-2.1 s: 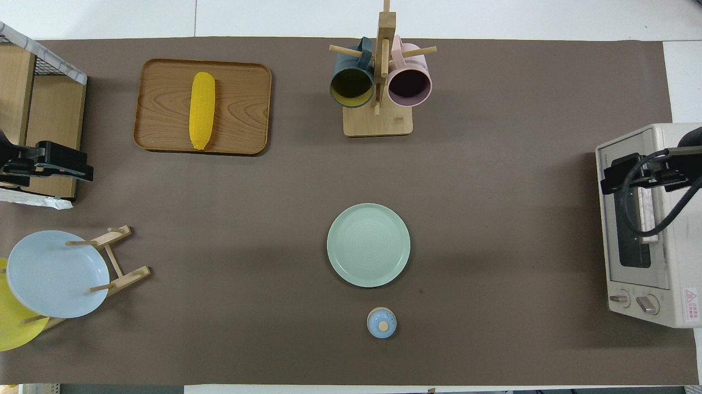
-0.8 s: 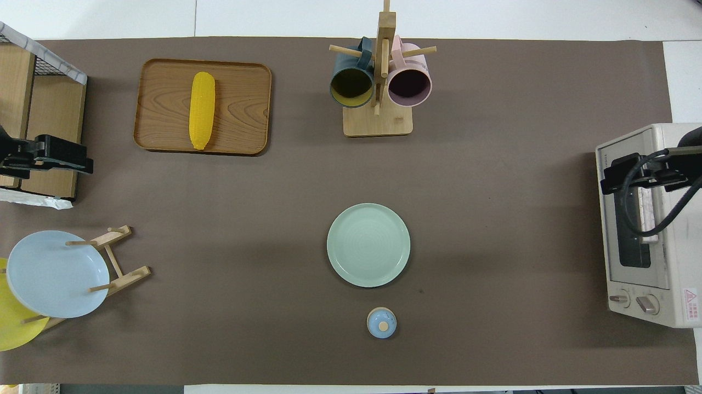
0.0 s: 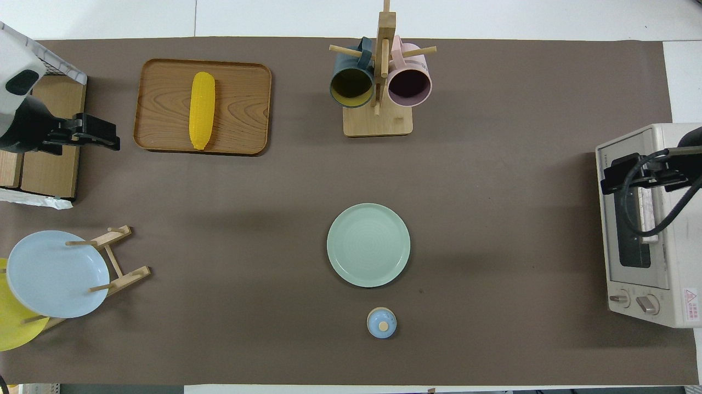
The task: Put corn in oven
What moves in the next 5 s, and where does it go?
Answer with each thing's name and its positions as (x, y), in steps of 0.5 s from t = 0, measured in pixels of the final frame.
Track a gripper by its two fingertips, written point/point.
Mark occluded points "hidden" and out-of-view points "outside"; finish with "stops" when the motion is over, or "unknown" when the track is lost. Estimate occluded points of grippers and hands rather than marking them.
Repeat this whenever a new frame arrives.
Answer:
yellow corn cob: (202, 111) (202, 111) (202, 111) (202, 111) (202, 111) (203, 109) (207, 102) (206, 112) (274, 184) (339, 229) (359, 241)
robot's left gripper: (113, 141)/(58, 146) (151, 123)/(105, 128) (193, 100)/(153, 103) (205, 94)/(166, 96) (213, 99)/(176, 101) (214, 99)/(189, 101) (217, 90)/(197, 94) (221, 99)/(197, 105) (288, 167)/(262, 173) (350, 207)/(325, 211) (372, 218)/(349, 221)
robot's right gripper: (667, 184)/(607, 187) (667, 184)/(607, 187) (667, 184)/(607, 187) (665, 184)/(605, 187) (666, 184)/(606, 187) (666, 184)/(606, 187) (666, 184)/(606, 187) (666, 184)/(606, 187) (667, 184)/(607, 187) (651, 185)/(612, 189) (630, 193)/(630, 193)

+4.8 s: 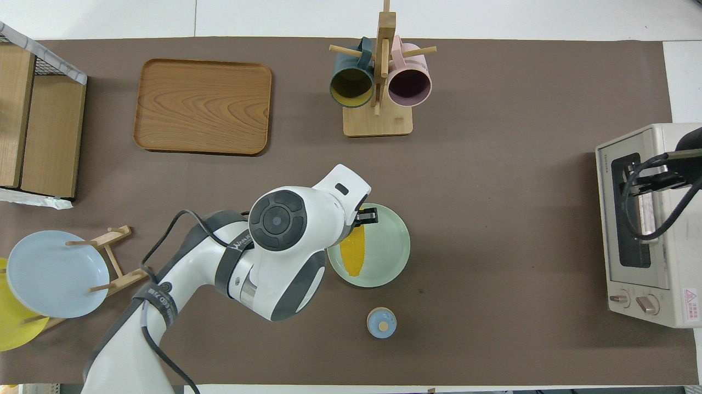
yellow corn cob: (353, 239) (366, 244) stops
toaster oven door with glass window: (633, 208) (633, 208) (633, 208) (633, 208) (633, 208) (633, 208) (628, 209) (606, 210) (581, 213) (572, 214) (570, 214)
robot's left gripper: (363, 214)/(339, 217) (378, 222)/(356, 224) (378, 221)/(356, 223) (384, 232)/(361, 233) (384, 227)/(350, 229) (350, 205)/(308, 210) (271, 162)/(226, 172) (157, 144)/(105, 154) (127, 150)/(75, 157) (118, 156)/(61, 161) (102, 162)/(43, 168)
robot's right gripper: (635, 188)/(624, 189) (635, 193)/(634, 193) (630, 196)/(630, 196) (637, 203)/(637, 203) (645, 202)/(644, 202) (656, 206)/(655, 206) (654, 207)/(653, 207) (587, 202)/(587, 202) (546, 204)/(545, 204) (525, 210)/(524, 210) (465, 204)/(464, 204)

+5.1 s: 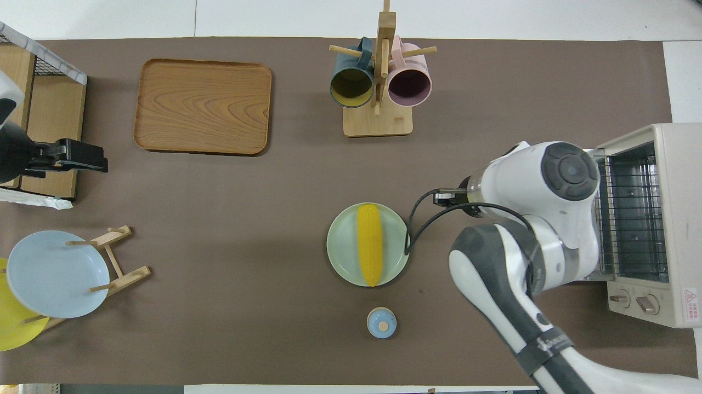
yellow corn cob: (370, 244) (370, 244) (370, 244) (380, 238) (419, 213) (461, 191) (546, 198) (631, 205) hidden hidden hidden
light green plate: (369, 244) (369, 244) (369, 244) (378, 238) (415, 215) (455, 194) (539, 199) (623, 204) hidden hidden hidden
robot's left gripper: (100, 163)/(40, 169) (118, 164)/(62, 167) (123, 166)/(65, 166) (125, 168)/(68, 168) (124, 168)/(66, 168) stops
robot's right gripper: (450, 204)/(449, 204) (368, 224)/(353, 224) (339, 230)/(319, 229) (340, 239)/(327, 239) (347, 231)/(345, 232) (416, 198)/(414, 198) (515, 192)/(514, 192) (565, 199)/(564, 199) (587, 209)/(586, 209) (601, 212)/(597, 212) (602, 208)/(592, 210)

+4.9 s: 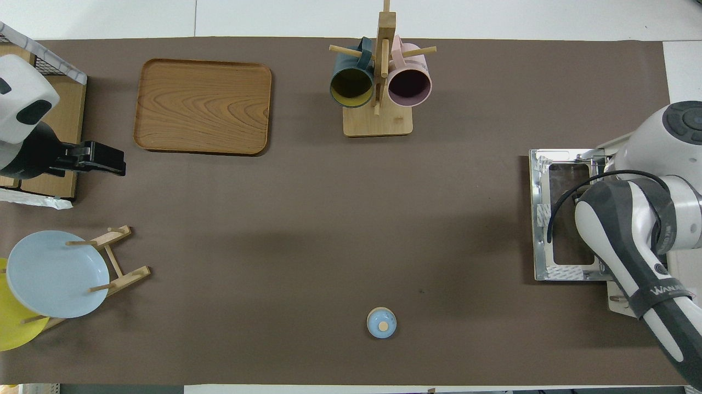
toaster oven door with glass window: (570, 214) (570, 214) (570, 214) (570, 214) (573, 214) (606, 210) (625, 208) (633, 208) stops
robot's right gripper: (602, 210)/(591, 211) (567, 193)/(567, 193) (521, 204)/(521, 204) (522, 207)/(522, 207) (531, 206)/(530, 206) (594, 198)/(593, 198) (641, 196)/(641, 196) (649, 200)/(648, 200) (686, 197)/(674, 201) (699, 181)/(643, 195) (689, 184)/(630, 197)

